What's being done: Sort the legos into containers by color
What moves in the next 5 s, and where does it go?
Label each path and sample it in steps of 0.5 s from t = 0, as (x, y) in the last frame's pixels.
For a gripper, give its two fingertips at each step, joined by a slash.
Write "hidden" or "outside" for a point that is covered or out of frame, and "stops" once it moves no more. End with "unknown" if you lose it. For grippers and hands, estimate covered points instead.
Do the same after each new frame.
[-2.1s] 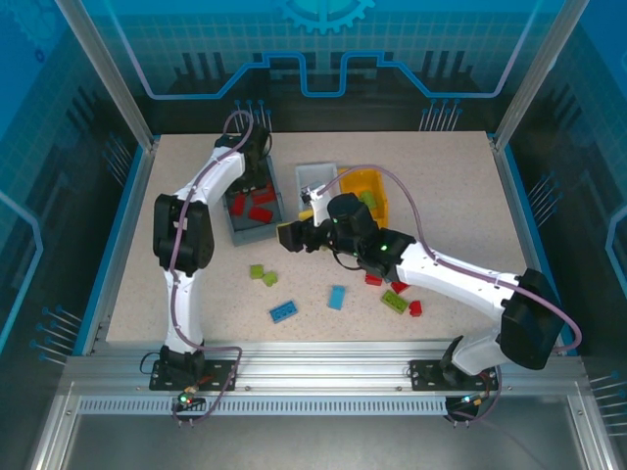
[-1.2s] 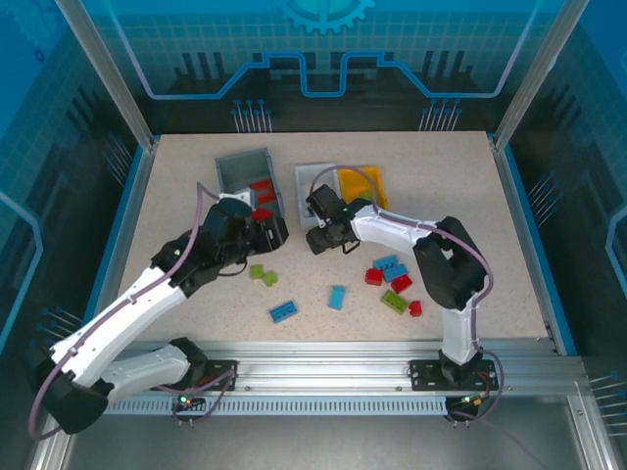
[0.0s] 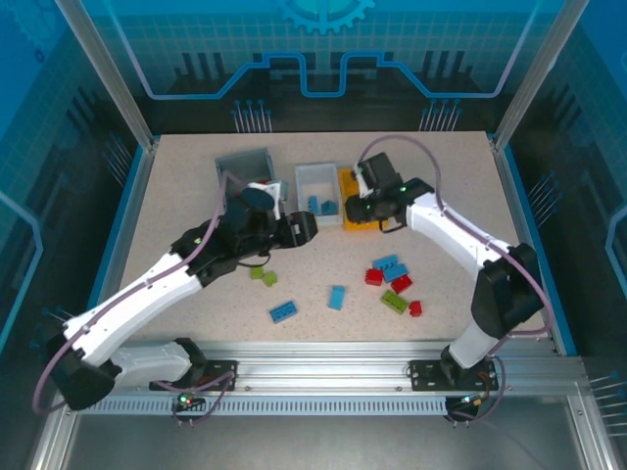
short blue lego brick: (336, 297) (336, 297) (336, 297) (336, 297) (336, 297) hidden (323, 191) stops
robot's left gripper: (296, 225)/(314, 222) (339, 220)/(360, 223) (326, 249)/(348, 255) (323, 281)/(348, 288) (330, 295)/(341, 297) (318, 226)/(328, 225) (316, 185)/(326, 182) (316, 183)/(332, 178) (318, 176)/(338, 173) (249, 253)/(269, 248) (196, 261)/(216, 250)
robot's right gripper: (351, 212)/(360, 210) (352, 187)/(360, 187) (350, 177)/(367, 178) (371, 217)/(393, 215) (387, 247)/(408, 246) (355, 256)/(372, 250) (329, 219)/(348, 212) (330, 211)/(351, 205) (360, 222)/(381, 219) (304, 283)/(324, 268) (262, 284)/(281, 269)

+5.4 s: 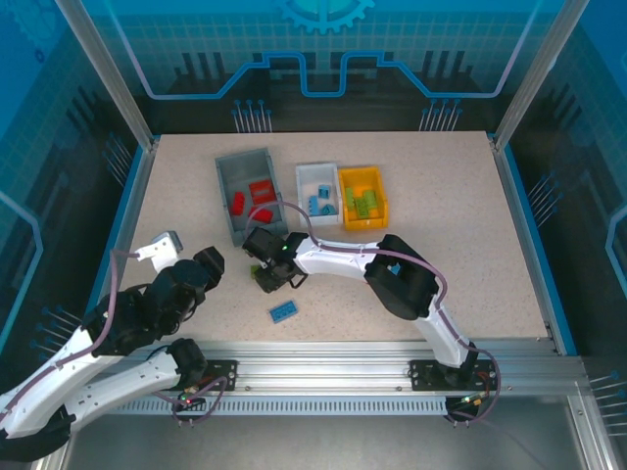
red lego brick: hidden hidden hidden (373, 277) (373, 277) (373, 277) (374, 278) (375, 278) (369, 283) (308, 209) hidden
robot's left gripper: (194, 262)/(214, 251) (246, 245)/(267, 240) (321, 225)/(342, 225) (333, 226)/(354, 228) (352, 258)/(373, 267) (362, 262)/(374, 286) (369, 262)/(375, 291) (375, 274)/(377, 288) (369, 280)/(370, 290) (307, 210)/(316, 215) (254, 191)/(264, 191)
robot's right gripper: (267, 283)/(276, 276) (307, 247)/(317, 243) (354, 181)/(364, 182) (348, 176)/(367, 179) (374, 176)/(397, 178) (396, 249)/(421, 251) (397, 250)/(422, 253) (398, 252)/(423, 254) (397, 250)/(420, 253) (347, 249)/(367, 242) (301, 237)/(321, 228)

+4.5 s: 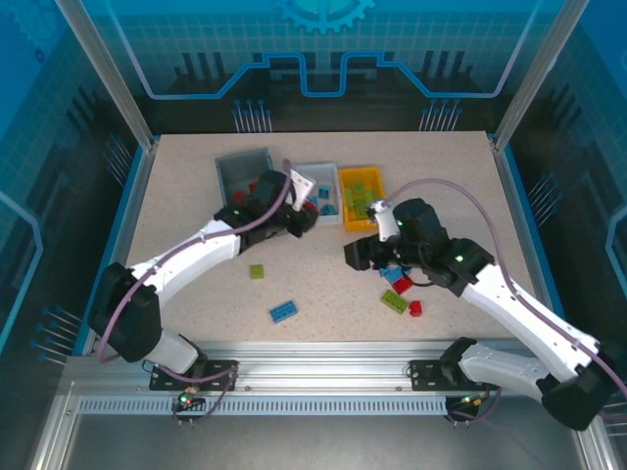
red lego brick: (308, 209) hidden hidden (234, 184) (234, 184) (234, 184) (234, 184) hidden hidden hidden hidden
long blue lego brick: (283, 311) (283, 311) (283, 311) (283, 311) (282, 311) (281, 310) (280, 309) (297, 259) (314, 209) (316, 196) (314, 191)
robot's left gripper: (305, 209)/(314, 214) (254, 191)/(264, 191) (236, 176)/(249, 175) (232, 175)/(252, 174) (247, 167)/(269, 164) (224, 240)/(247, 234) (211, 253)/(232, 246) (212, 254)/(233, 246) (274, 220)/(294, 216) (294, 205)/(316, 202) (297, 205)/(319, 203)
robot's right gripper: (346, 249)/(365, 242) (301, 237)/(320, 227) (280, 213)/(300, 204) (281, 215)/(301, 205) (325, 230)/(346, 224) (297, 317)/(307, 291) (283, 315)/(288, 290) (279, 309)/(282, 299) (317, 211)/(325, 207) (311, 186)/(320, 186) (305, 189)/(321, 189)

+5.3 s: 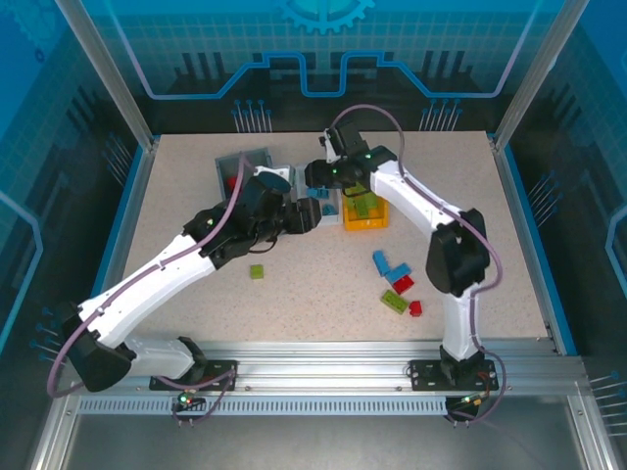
small green lego brick: (257, 271) hidden hidden hidden hidden hidden hidden (359, 194) stops
robot's left gripper: (293, 209)/(315, 208) (215, 238)/(239, 231) (202, 250)/(225, 242) (202, 250)/(226, 242) (239, 236)/(261, 232) (320, 228)/(341, 228) (333, 232)/(354, 234) (354, 262)/(376, 269) (371, 287)/(389, 308) (369, 263)/(393, 266) (370, 264)/(392, 260)
robot's right gripper: (309, 179)/(326, 179) (257, 270)/(278, 259) (244, 274)/(265, 265) (252, 272)/(262, 267) (295, 244)/(305, 240) (358, 188)/(368, 187) (354, 181)/(374, 179) (378, 161)/(403, 162) (404, 223)/(432, 226) (406, 234)/(432, 238) (419, 229)/(447, 233)

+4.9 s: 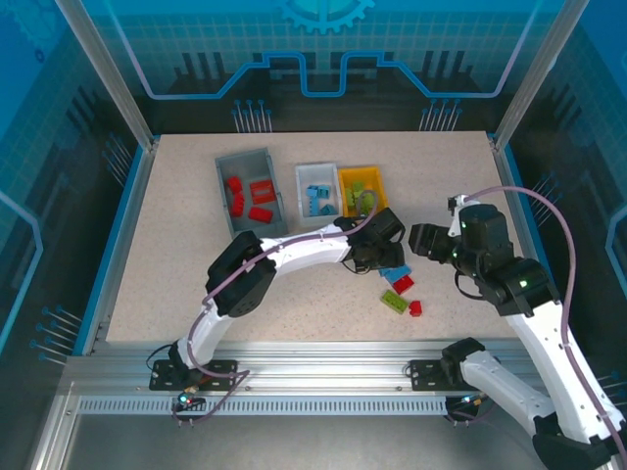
long blue lego brick: (381, 262) (378, 263) (350, 238) (321, 202) (319, 203) hidden (318, 204) stops
robot's left gripper: (371, 264)/(395, 261) (373, 262)/(383, 260) (351, 240)/(359, 239) (316, 193)/(323, 191) (315, 188)/(332, 186) (341, 227)/(360, 231) (357, 271)/(375, 279) (398, 289)/(415, 301) (413, 300)/(428, 317) (418, 298)/(425, 322) (416, 307)/(418, 319)
robot's right gripper: (416, 230)/(444, 234) (421, 229)/(448, 233) (408, 228)/(434, 230) (369, 231)/(392, 227) (375, 230)/(399, 228) (405, 257)/(427, 264) (416, 285)/(437, 294) (443, 242)/(464, 254) (470, 224)/(496, 236) (466, 224)/(493, 236) (463, 225)/(490, 237)

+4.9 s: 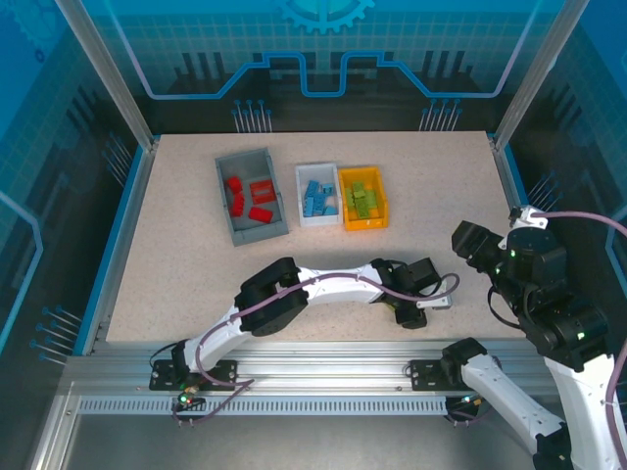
long green lego brick: (392, 303) (392, 303) (392, 303) (392, 303) (392, 303) (392, 303) (392, 303) (392, 303) (393, 303) (381, 243) (362, 190)
robot's left gripper: (415, 306)/(419, 322) (414, 303)/(417, 313) (325, 199)/(334, 203) (247, 184)/(257, 182) (245, 171)/(254, 167) (242, 178)/(259, 171) (244, 166)/(264, 159) (300, 254)/(320, 256) (316, 284)/(335, 287) (312, 265)/(334, 267) (316, 240)/(339, 241)
robot's right gripper: (464, 225)/(491, 237) (458, 225)/(485, 236) (403, 210)/(426, 211) (327, 234)/(348, 225) (321, 226)/(343, 217) (328, 235)/(351, 228) (372, 272)/(397, 272) (379, 299)/(404, 298) (387, 303)/(403, 303) (374, 251)/(384, 251) (362, 189)/(371, 189)

